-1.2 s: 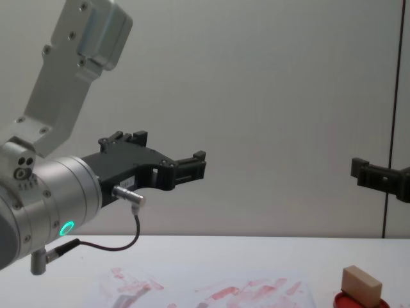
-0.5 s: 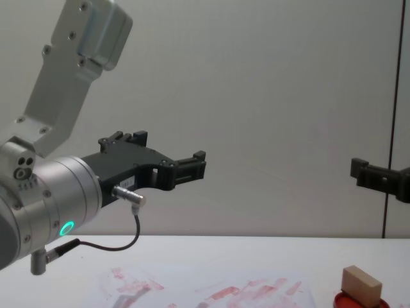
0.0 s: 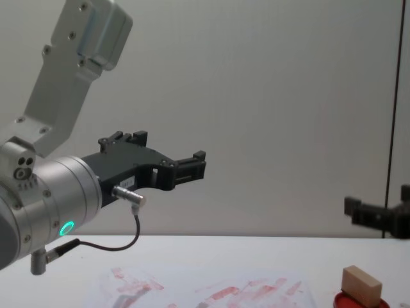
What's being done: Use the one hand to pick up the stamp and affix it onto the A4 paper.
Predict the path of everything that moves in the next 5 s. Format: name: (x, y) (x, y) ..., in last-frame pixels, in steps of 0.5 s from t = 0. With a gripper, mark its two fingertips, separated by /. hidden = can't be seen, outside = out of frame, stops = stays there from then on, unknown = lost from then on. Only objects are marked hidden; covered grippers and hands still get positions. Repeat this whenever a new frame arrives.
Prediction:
wooden block stamp: (361, 287) (361, 287) (361, 287) (361, 287) (359, 284) (342, 268) (309, 261) (287, 285) (284, 305) (285, 307) (291, 296)
right gripper: (349, 206)/(406, 193) (339, 250)/(391, 234) (331, 272)/(381, 255) (334, 280)/(370, 267) (341, 277)/(361, 269) (330, 259)/(345, 253) (297, 253)/(313, 245) (275, 277)/(290, 269) (271, 301)/(287, 294) (272, 307)/(288, 303) (278, 291)/(294, 285)

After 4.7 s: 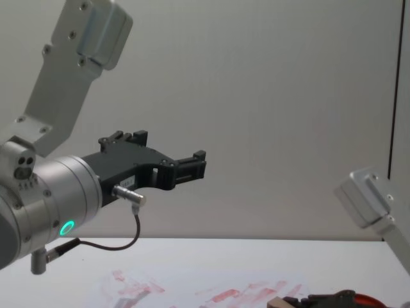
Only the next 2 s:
wooden block stamp: (285, 307) (293, 291) (323, 265) (346, 271) (358, 282)
right gripper: (272, 307)/(288, 304) (281, 283)/(297, 275) (311, 256)/(326, 250) (333, 263)/(349, 256) (346, 275)/(361, 267)

